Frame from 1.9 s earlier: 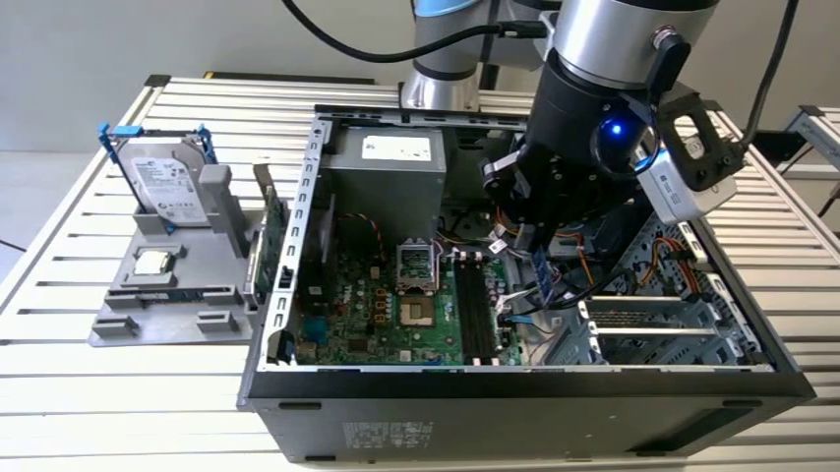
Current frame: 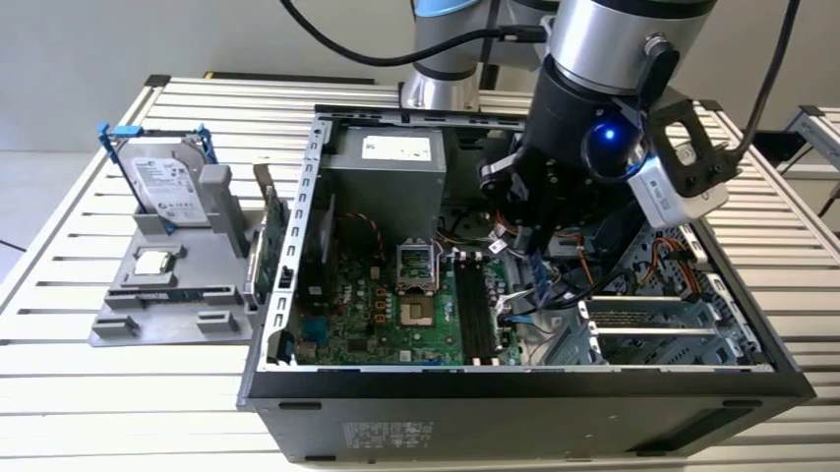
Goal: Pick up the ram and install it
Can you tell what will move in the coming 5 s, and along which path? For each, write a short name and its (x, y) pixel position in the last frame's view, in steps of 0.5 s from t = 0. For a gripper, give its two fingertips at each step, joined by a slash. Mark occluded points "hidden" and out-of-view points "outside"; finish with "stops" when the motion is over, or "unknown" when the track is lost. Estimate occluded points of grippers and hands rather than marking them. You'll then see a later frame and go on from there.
blue RAM stick: (537, 271) (535, 274) (533, 277) (532, 279) (530, 281) (529, 283) (527, 285) stops
gripper: (533, 247)/(533, 247) (530, 250)/(530, 250) (529, 253)/(529, 253) (528, 258)/(528, 258) (527, 261)/(527, 261) (526, 264)/(526, 264) (524, 265)/(524, 265) stops

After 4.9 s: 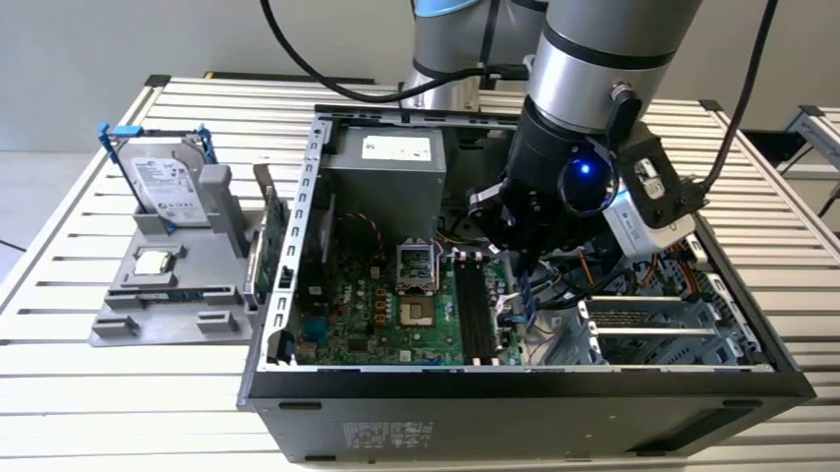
blue RAM stick: (525, 290) (523, 291) (521, 292) (520, 294) (518, 295) (516, 296) (514, 298) (512, 300) (511, 302) stops
gripper: (522, 269)/(522, 269) (520, 270)/(520, 270) (519, 271)/(519, 271) (517, 274)/(517, 274) (515, 275)/(515, 275) (514, 277)/(514, 277) (512, 278)/(512, 278) (510, 280)/(510, 280) (509, 282)/(509, 282) stops

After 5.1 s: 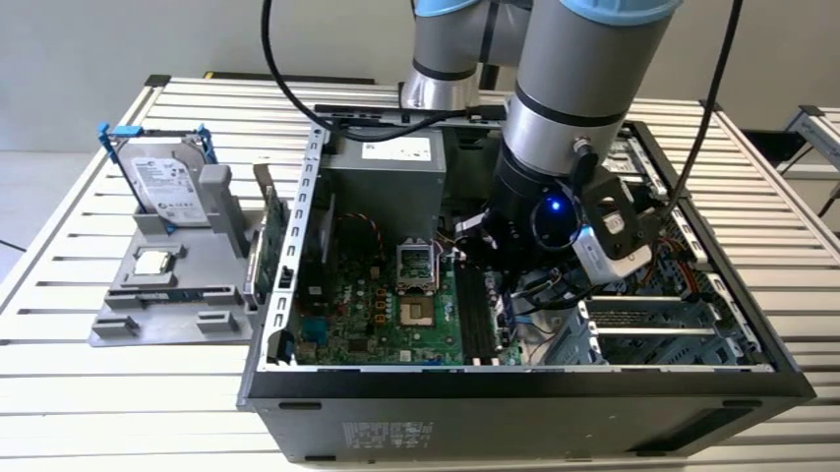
blue RAM stick: (507, 307) (504, 308) (502, 309) (500, 310) (498, 312) (496, 313) stops

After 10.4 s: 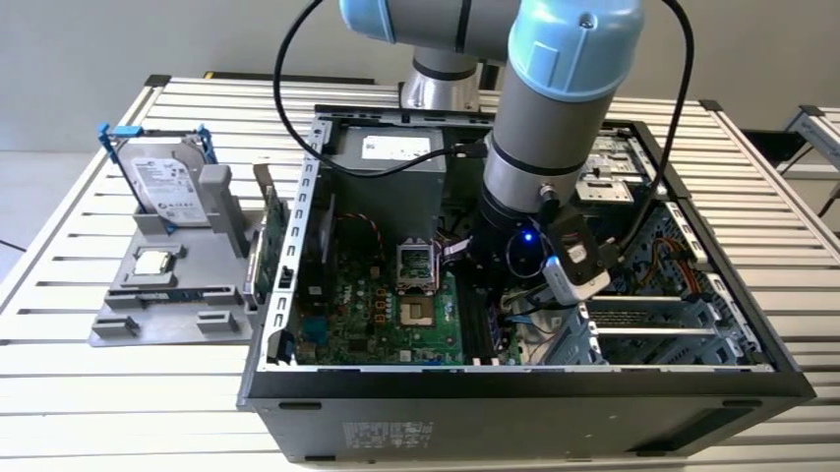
gripper: (491, 302)/(491, 302) (491, 302)/(491, 302) (491, 302)/(491, 302) (491, 302)/(491, 302) (490, 302)/(490, 302) (490, 303)/(490, 303) (490, 303)/(490, 303) (528, 297)/(455, 297) stops

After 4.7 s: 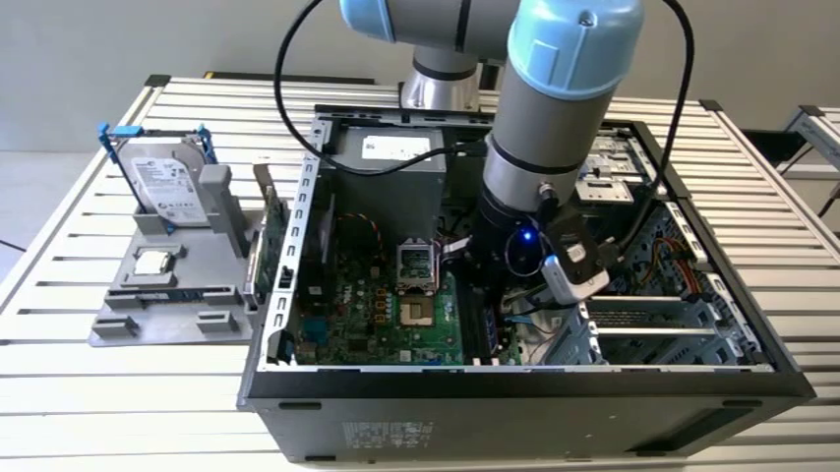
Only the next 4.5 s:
gripper: (529, 295)/(456, 295) (531, 291)/(457, 291) (534, 285)/(459, 285) (495, 292)/(495, 292) stops

